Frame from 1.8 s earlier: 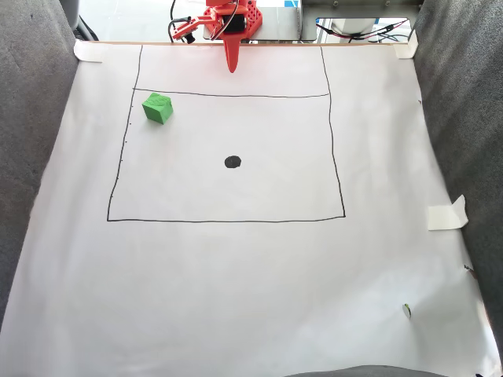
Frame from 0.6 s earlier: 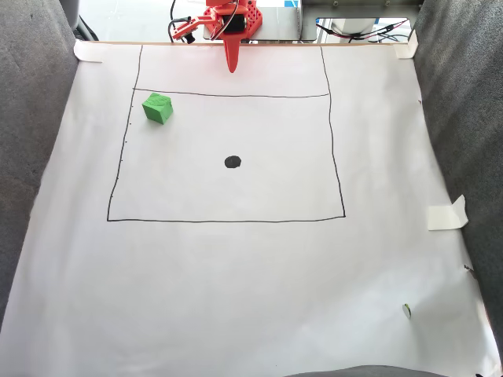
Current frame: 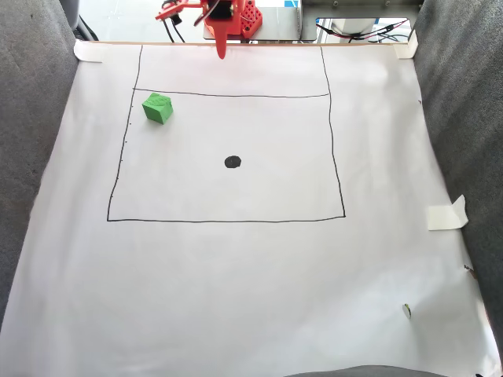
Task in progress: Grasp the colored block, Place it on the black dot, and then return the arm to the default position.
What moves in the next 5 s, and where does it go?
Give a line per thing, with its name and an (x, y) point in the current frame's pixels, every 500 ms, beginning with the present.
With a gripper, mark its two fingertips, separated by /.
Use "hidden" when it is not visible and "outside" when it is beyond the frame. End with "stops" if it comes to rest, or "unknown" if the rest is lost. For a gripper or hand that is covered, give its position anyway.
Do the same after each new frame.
gripper: (222, 59)/(222, 60) (190, 61)/(190, 61) (168, 78)/(168, 78) (164, 85)/(163, 85) (159, 98)/(158, 98) (160, 95)/(160, 95) (160, 96)/(159, 96) (164, 92)/(151, 105) (170, 87)/(154, 110) (171, 92)/(155, 115) (174, 92)/(158, 115)

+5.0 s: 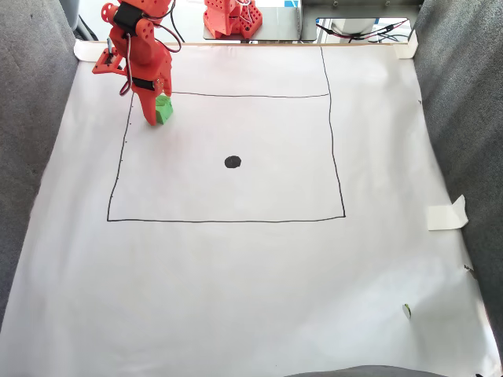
green cube: (158, 108) (162, 102) (161, 94) (185, 97) (208, 100) (228, 103) (229, 108) (223, 121) (222, 137) (227, 143) (229, 148)
gripper: (174, 92)/(158, 115) (176, 89)/(168, 103) (175, 85)/(170, 93) (195, 78)/(193, 87) (229, 78)/(228, 86) (234, 105)/(232, 113) (237, 106)/(235, 114) (230, 119)/(226, 127) (229, 128)/(225, 136) (233, 132)/(230, 141) (236, 139)/(233, 147)

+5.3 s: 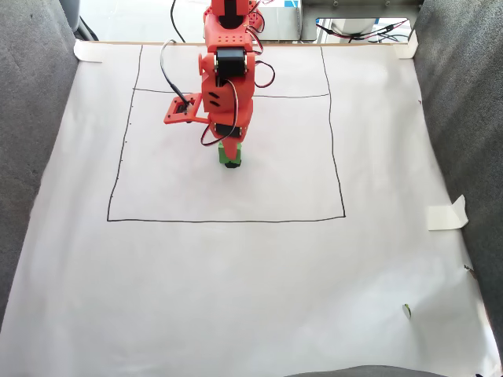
gripper: (237, 140)/(233, 148) (236, 142)/(233, 150) (236, 149)/(232, 157) (236, 149)/(232, 157) (236, 146)/(230, 161) (240, 136)/(230, 163) (244, 120)/(235, 147) (241, 65)/(241, 65) (239, 42)/(238, 42) (239, 47)/(239, 47) (232, 59)/(232, 59)

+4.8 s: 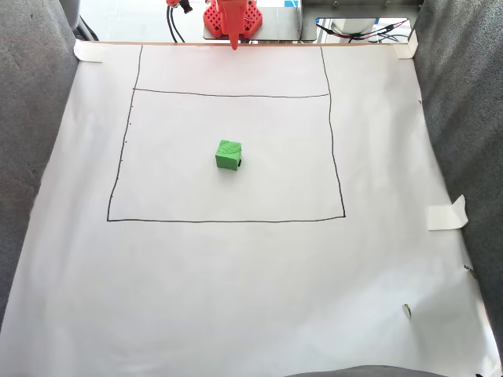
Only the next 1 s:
gripper: (235, 53)/(235, 53) (232, 67)/(232, 67) (232, 78)/(232, 78)

